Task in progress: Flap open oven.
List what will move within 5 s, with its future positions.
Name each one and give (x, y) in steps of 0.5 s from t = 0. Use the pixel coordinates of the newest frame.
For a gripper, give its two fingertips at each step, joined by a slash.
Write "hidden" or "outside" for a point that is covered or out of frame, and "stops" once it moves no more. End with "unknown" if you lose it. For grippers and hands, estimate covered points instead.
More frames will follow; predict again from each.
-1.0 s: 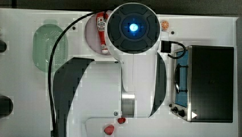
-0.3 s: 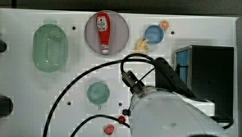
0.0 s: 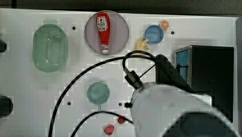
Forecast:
blue oven door with black handle: (181, 78) (181, 78) (181, 78) (181, 78) (181, 78) (181, 78) (180, 78) (177, 78) (166, 78) (161, 77) (160, 77)
gripper: (147, 97)/(138, 86) (155, 96)/(148, 89) (187, 97)/(180, 93) (201, 85)/(193, 83) (188, 85)/(181, 84) (188, 80)/(182, 80) (188, 82)/(182, 82) (179, 80)/(173, 80) (158, 77)/(153, 78) (148, 82)/(144, 83) (148, 81)/(144, 81)

